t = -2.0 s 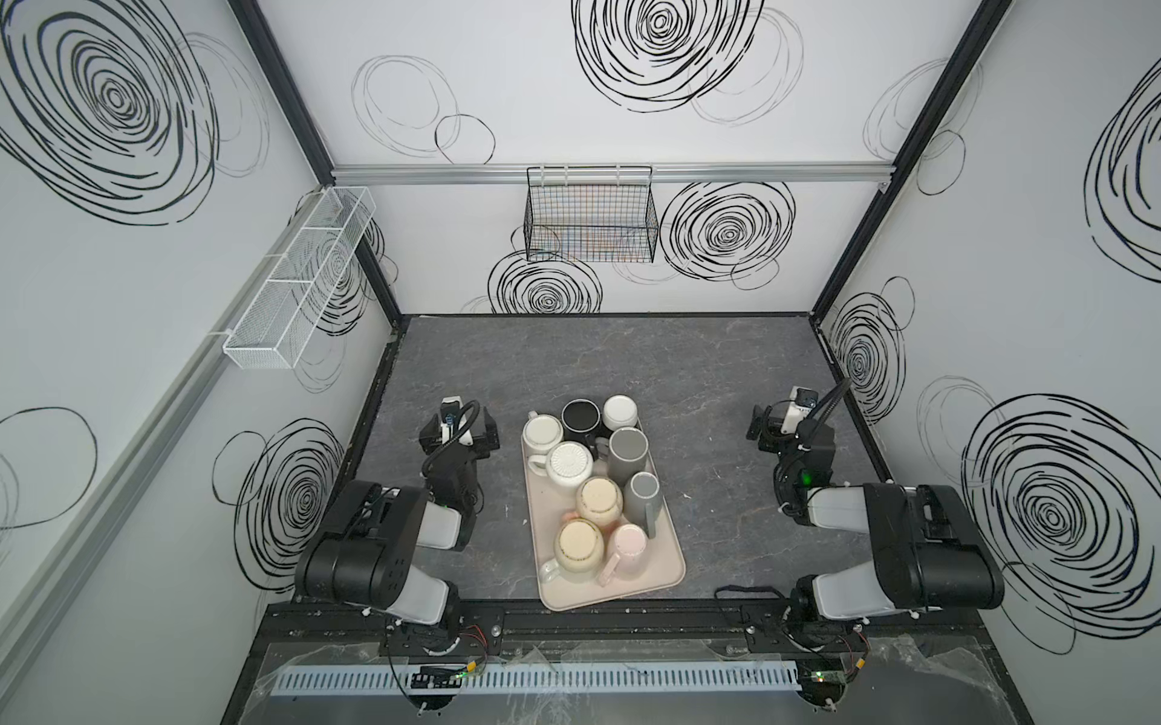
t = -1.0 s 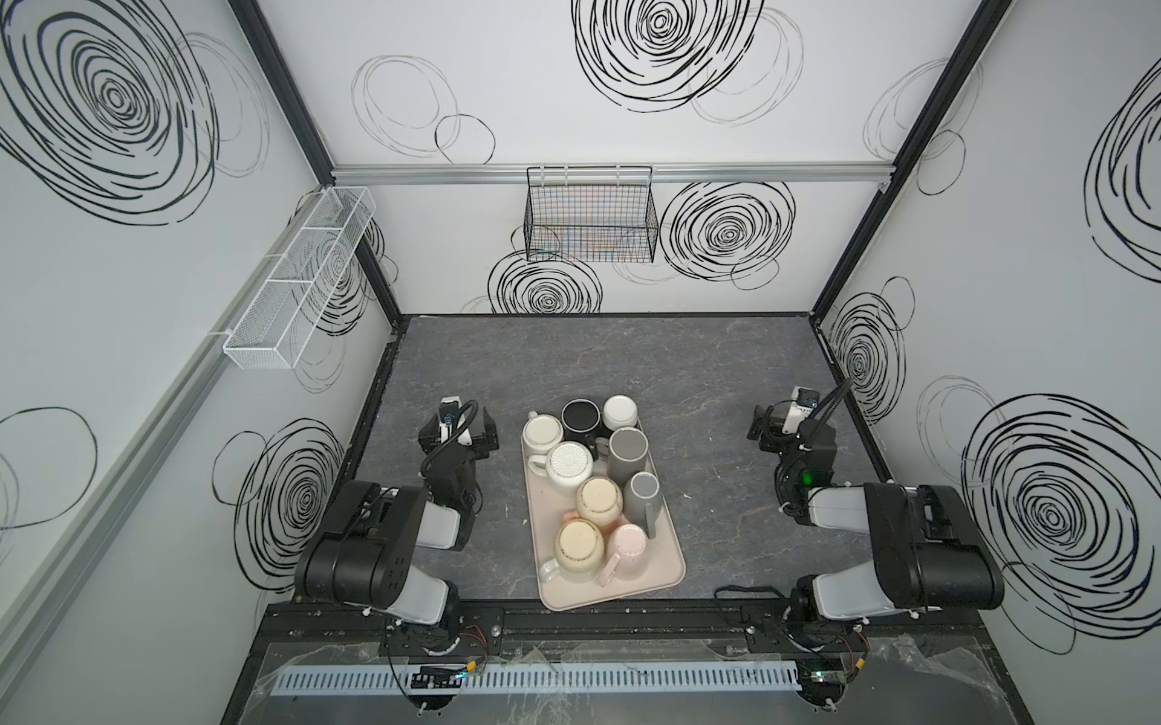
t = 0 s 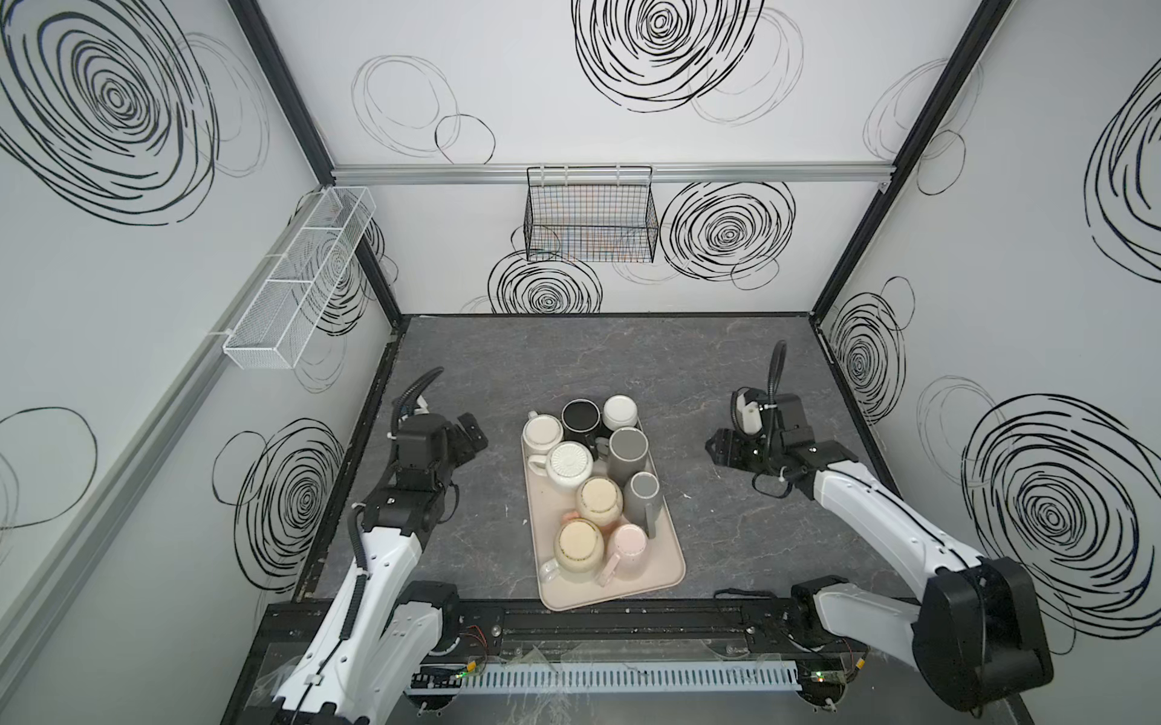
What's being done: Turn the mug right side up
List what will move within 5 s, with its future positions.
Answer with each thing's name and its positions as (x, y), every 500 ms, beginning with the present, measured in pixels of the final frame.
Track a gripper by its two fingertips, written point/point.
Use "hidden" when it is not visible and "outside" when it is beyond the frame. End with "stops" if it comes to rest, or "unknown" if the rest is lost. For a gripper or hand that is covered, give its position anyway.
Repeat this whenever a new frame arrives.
beige tray: (600, 515) (600, 515) (602, 515) (616, 505) (648, 488) (664, 463) (683, 414) (693, 386) stops
pink mug: (624, 549) (624, 549) (626, 549) (648, 534) (691, 511) (714, 480) (735, 417) (753, 382) stops
speckled beige mug: (577, 551) (577, 551) (579, 551) (601, 539) (648, 522) (672, 493) (701, 436) (727, 406) stops
orange and cream mug: (599, 506) (599, 506) (599, 506) (616, 494) (651, 477) (670, 451) (692, 400) (708, 375) stops
cream mug: (542, 435) (542, 435) (542, 435) (554, 430) (580, 422) (597, 404) (616, 370) (628, 359) stops
wide white mug: (568, 466) (568, 466) (568, 466) (581, 457) (615, 446) (632, 426) (653, 384) (668, 366) stops
black mug: (582, 422) (582, 422) (582, 422) (592, 414) (617, 402) (630, 383) (642, 347) (648, 333) stops
small white mug: (620, 415) (620, 415) (620, 415) (629, 403) (649, 390) (662, 370) (668, 331) (668, 314) stops
large grey mug: (626, 453) (626, 453) (626, 453) (639, 441) (666, 424) (681, 399) (690, 353) (695, 330) stops
slim grey mug: (642, 500) (642, 500) (642, 500) (659, 485) (693, 462) (708, 434) (719, 378) (724, 348) stops
robot's left gripper: (432, 443)/(473, 419) (506, 522)/(525, 511) (535, 529)/(549, 518) (554, 518)/(563, 510) (594, 508)/(599, 504) (616, 487)/(620, 484) (651, 432)/(655, 429) (675, 418)/(682, 415) (680, 391)/(695, 388) (671, 413)/(690, 414) (668, 414)/(689, 416)
robot's right gripper: (709, 445)/(736, 450) (683, 541)/(698, 542) (678, 542)/(691, 543) (718, 475)/(727, 477) (725, 482)/(741, 486) (740, 466)/(748, 468) (749, 393)/(756, 393) (756, 330)/(779, 333) (766, 385)/(785, 391) (755, 380)/(775, 386) (754, 395)/(771, 398)

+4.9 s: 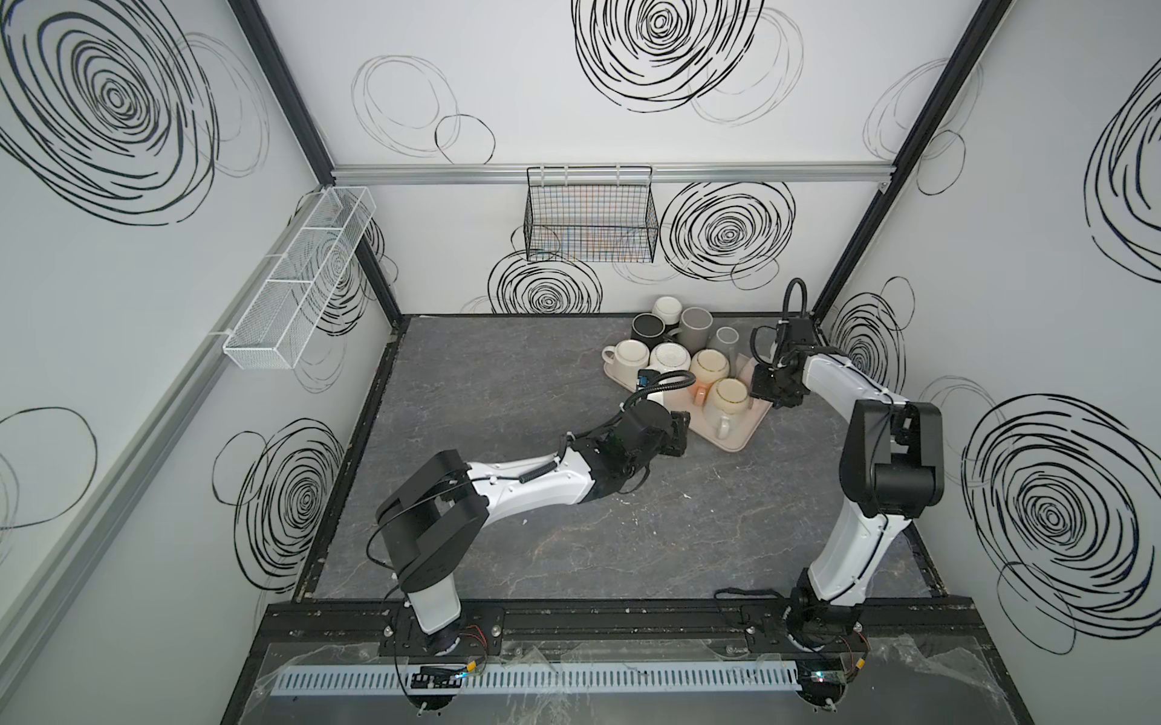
pink mug: (753, 382) (745, 375) (723, 352) (697, 334) (650, 354) (602, 374) (604, 371) (610, 370) (612, 421) (611, 435) (599, 421)
robot's left gripper: (669, 414)/(690, 416) (662, 418)/(683, 420) (648, 420)/(672, 425) (575, 411)/(602, 412) (570, 434)/(583, 430) (588, 420)/(594, 417) (592, 413)/(595, 409) (599, 407)/(600, 405) (601, 457)/(603, 456) (599, 469)/(601, 468) (584, 441)/(588, 440)
robot's right gripper: (753, 391)/(773, 396) (758, 398)/(764, 398) (767, 366)/(773, 366) (685, 368)/(689, 368) (607, 405)/(610, 406) (596, 403)/(598, 404) (595, 404)/(596, 406) (601, 400)/(603, 402) (606, 451)/(612, 455) (621, 450)/(634, 455) (658, 420)/(672, 423)

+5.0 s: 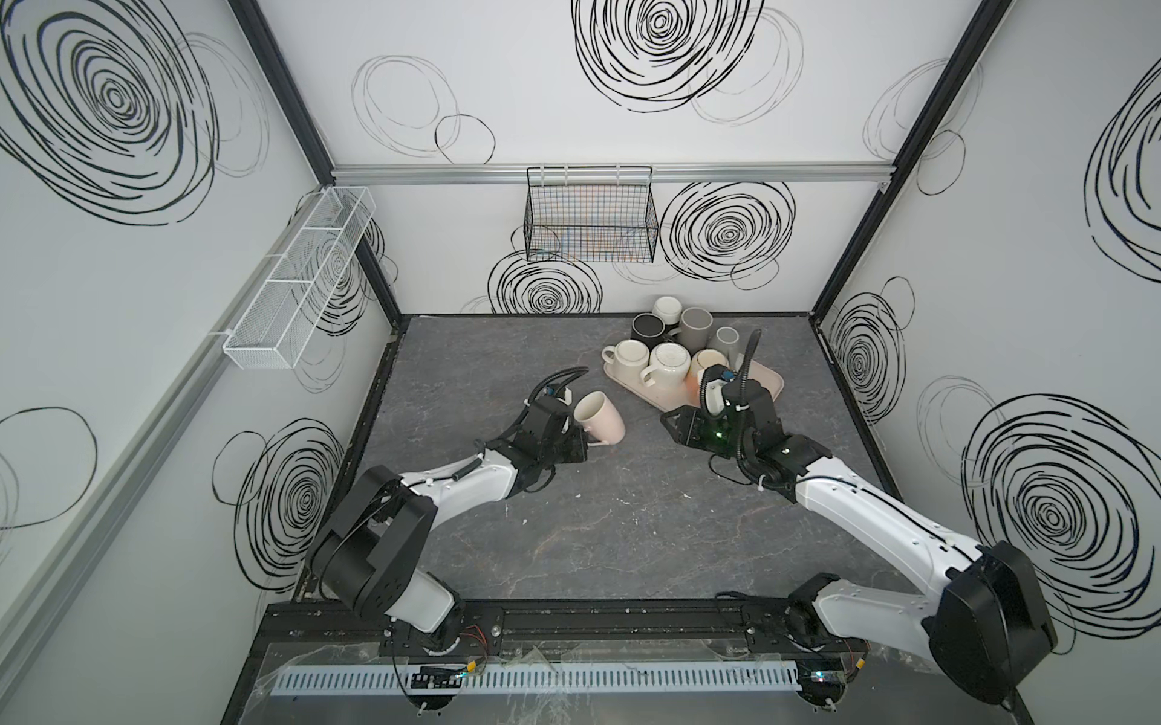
pink mug: (599, 420) (542, 379) (532, 348) stops
speckled beige mug: (727, 406) (727, 406) (727, 406) (727, 406) (727, 406) (728, 406) (729, 406) (731, 406) (721, 392) (699, 366) (662, 371)
robot's left gripper: (581, 438)/(586, 437) (524, 395)/(529, 395) (521, 363)/(525, 363) (517, 367)/(534, 367) (535, 373)/(558, 376) (586, 445)/(609, 453) (601, 448)/(623, 455) (605, 441)/(629, 449) (597, 444)/(623, 454) (595, 422)/(620, 430) (608, 415)/(629, 428)
robot's right gripper: (661, 419)/(675, 422) (687, 423)/(704, 426) (705, 436)/(724, 440) (713, 456)/(734, 461) (725, 449)/(750, 456) (724, 425)/(746, 430) (737, 430)/(743, 431) (738, 437)/(744, 438) (732, 424)/(738, 425) (703, 402)/(707, 402) (661, 409)/(662, 408)

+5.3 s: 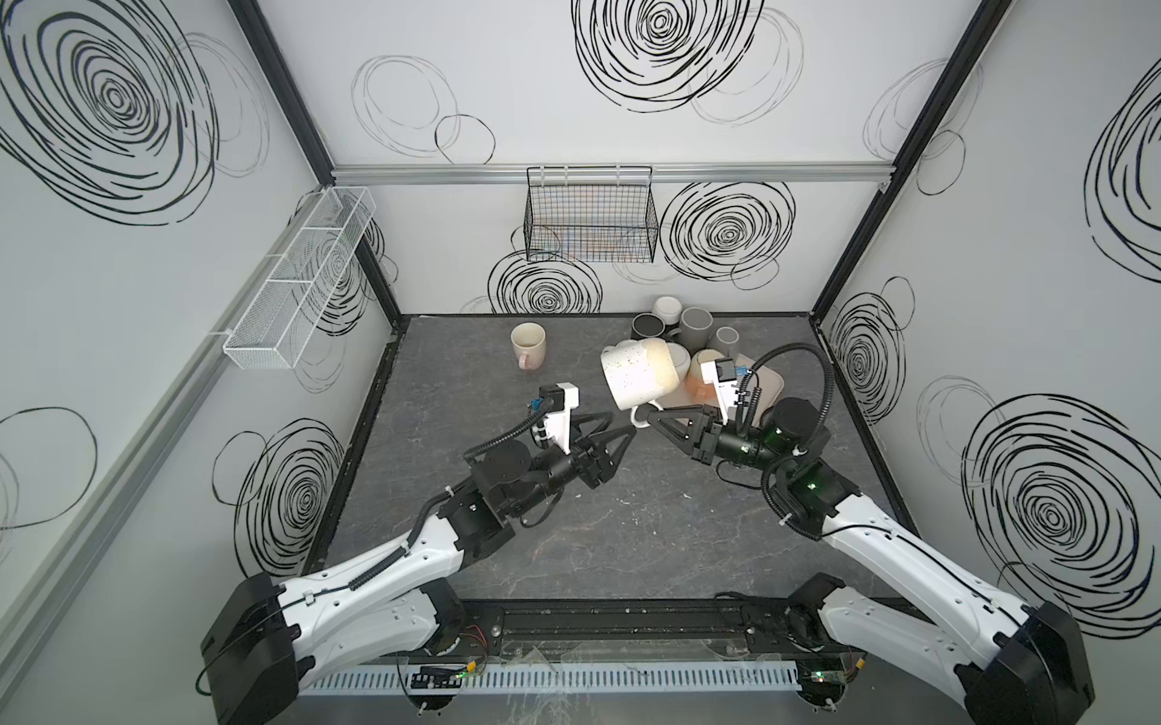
speckled beige mug: (640, 375) (630, 380) (636, 377) (637, 377) (602, 388) (546, 404) (522, 409) (532, 400) (533, 385) stops
robot's left gripper: (614, 415)/(634, 427) (622, 411)/(635, 420) (635, 410)/(639, 412) (635, 411)/(639, 414) (611, 419)/(616, 420) (528, 442)/(535, 441) (509, 442)/(517, 442) (522, 426)/(529, 428) (527, 402)/(534, 403) (520, 403)/(527, 405) (513, 394)/(531, 396)
robot's right gripper: (649, 416)/(650, 414) (641, 422)/(641, 419) (641, 419)/(642, 417) (642, 419)/(643, 416) (644, 413)/(650, 406) (665, 407)/(676, 405) (676, 424)/(690, 424) (682, 429)/(697, 429) (687, 428)/(703, 428) (689, 427)/(705, 428) (696, 431)/(714, 431)

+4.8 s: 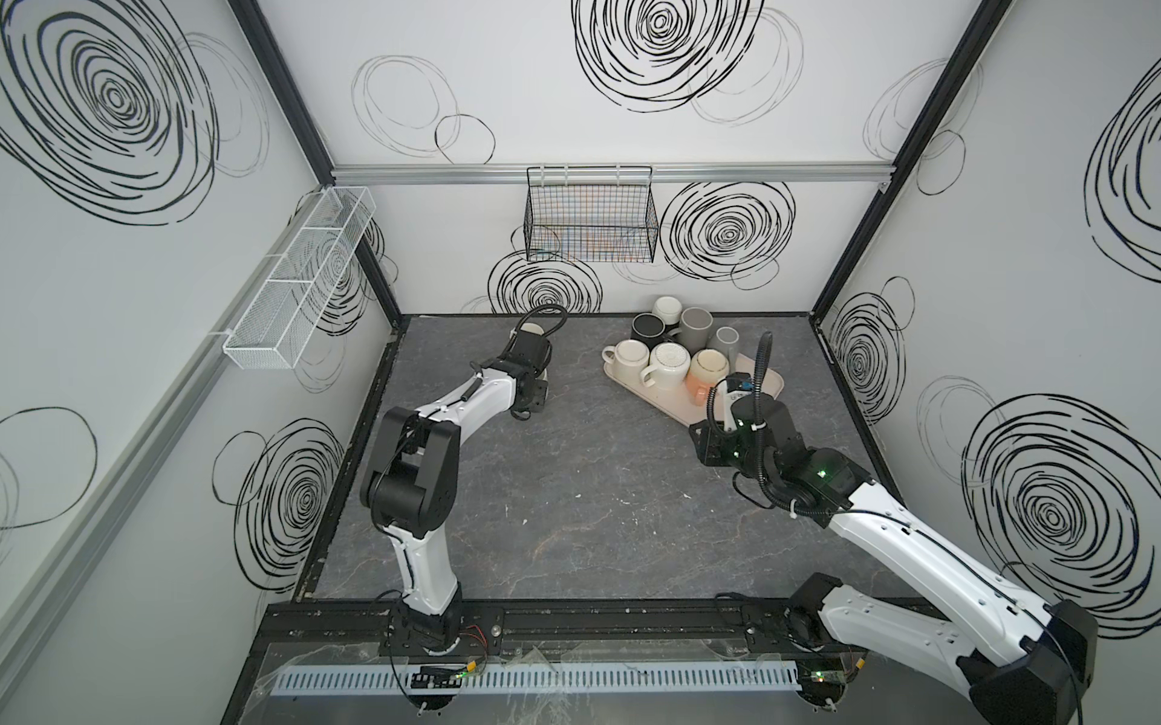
orange and cream mug: (708, 375) (708, 375) (708, 375) (708, 375) hidden hidden hidden (719, 409) (726, 404) (721, 379) (670, 365)
robot's left gripper: (515, 398)/(531, 400) (504, 369)/(526, 371) (539, 419)/(562, 423) (596, 475)/(618, 483) (619, 480)/(641, 487) (623, 478)/(644, 485) (626, 483)/(648, 490) (631, 473)/(652, 480) (643, 455)/(664, 460) (632, 433)/(656, 439) (590, 412)/(616, 419)
robot's right gripper: (691, 428)/(708, 428) (718, 419)/(738, 421) (719, 400)/(744, 402) (704, 401)/(729, 404) (695, 390)/(715, 393) (706, 394)/(713, 395) (719, 430)/(726, 430) (717, 433)/(724, 433) (725, 426)/(730, 428) (722, 398)/(725, 401) (675, 394)/(678, 393)

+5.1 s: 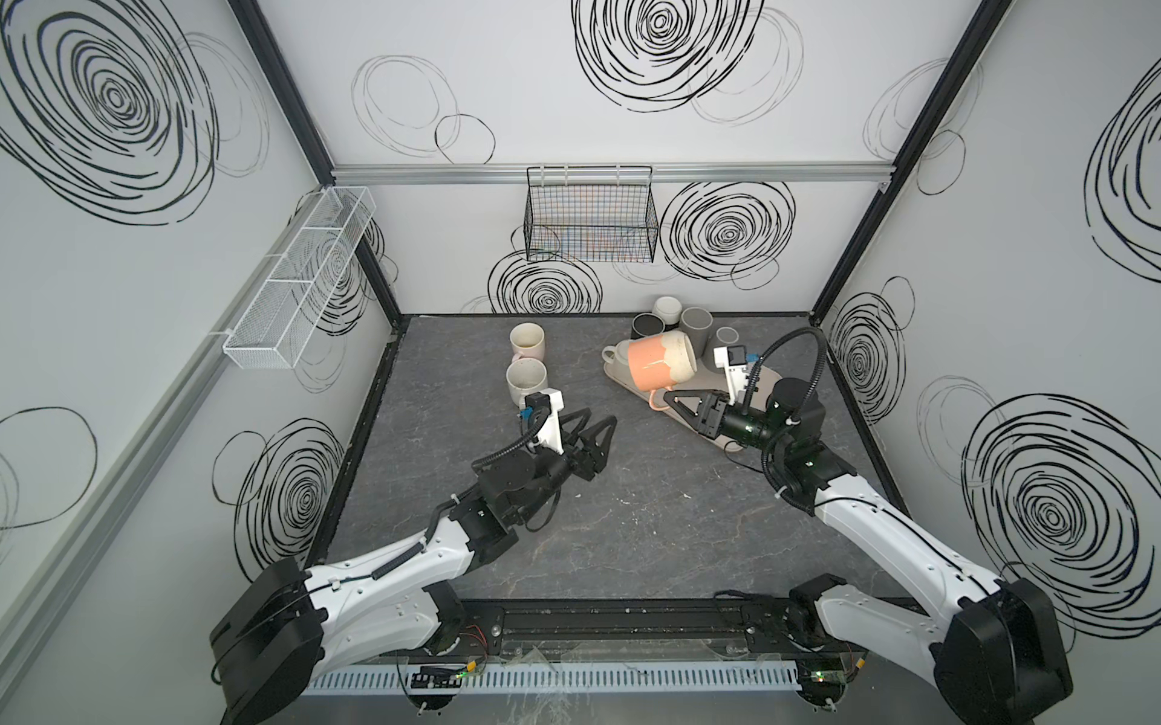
orange and cream mug: (660, 362) (649, 348) (648, 346) (650, 349) (653, 351) (651, 355) (640, 366) (613, 386) (570, 415) (532, 436) (513, 435)
robot's left gripper: (592, 412)/(616, 420) (596, 392)/(615, 397) (623, 387)/(638, 392) (638, 380)/(643, 384) (650, 382)/(651, 384) (647, 388)/(648, 389) (630, 397)/(632, 397) (609, 410)/(614, 411) (559, 443)/(566, 444) (524, 462)/(532, 463) (507, 465)/(515, 465)

